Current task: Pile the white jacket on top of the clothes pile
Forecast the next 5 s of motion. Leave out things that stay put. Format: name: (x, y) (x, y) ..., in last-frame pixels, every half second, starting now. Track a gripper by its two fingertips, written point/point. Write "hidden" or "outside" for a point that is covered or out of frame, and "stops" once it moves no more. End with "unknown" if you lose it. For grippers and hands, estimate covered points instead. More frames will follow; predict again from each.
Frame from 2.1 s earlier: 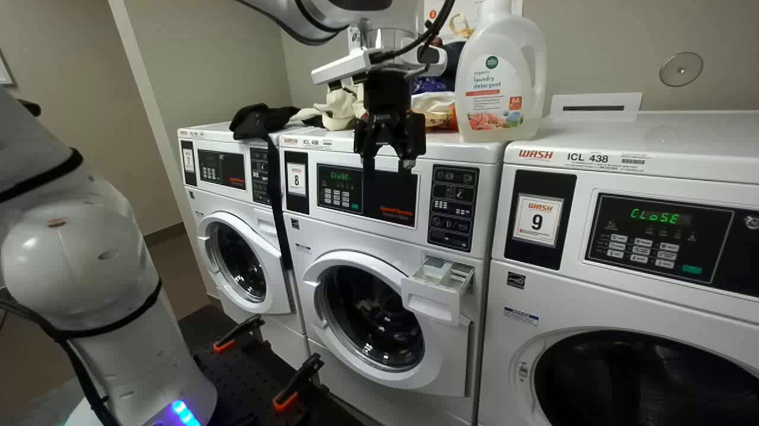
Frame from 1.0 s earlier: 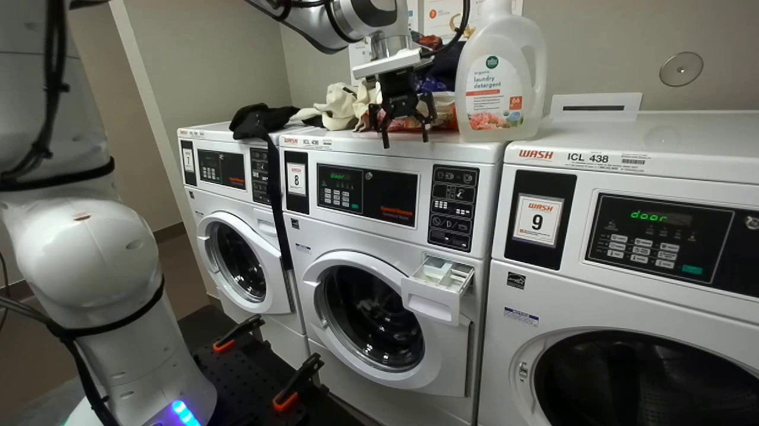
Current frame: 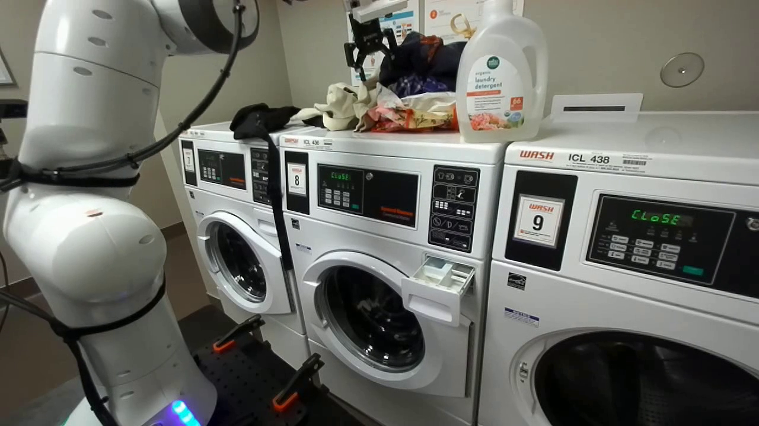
white jacket: (336, 110) (336, 110) (336, 110) (336, 110) (336, 114) (336, 114) (337, 113) (340, 107) (344, 96) (348, 84) (362, 68)
gripper: (389, 70)/(365, 81) (380, 84)/(359, 93) (370, 75)/(351, 84) (360, 82)/(343, 90) (354, 114)/(338, 120) (352, 117)/(338, 122) (349, 121)/(343, 123) (348, 121)/(346, 121) (353, 100)/(351, 101) (373, 63)/(371, 64) (391, 30)/(388, 31)

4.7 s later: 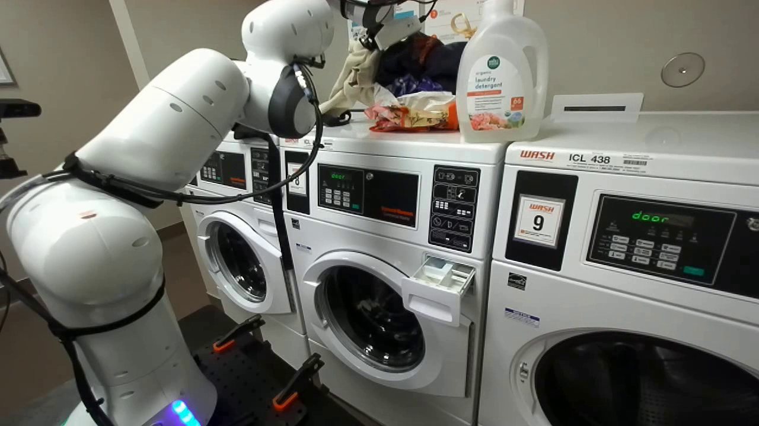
white jacket: (350, 80) (368, 61) (386, 42) (411, 21) (429, 19) (438, 27) (441, 33) stops
gripper: (378, 52)/(376, 54) (398, 18)/(396, 20) outside outside outside outside/(477, 1) (486, 17)/(478, 28) (488, 17)/(465, 44) (485, 2)/(460, 33) outside/(452, 15) outside

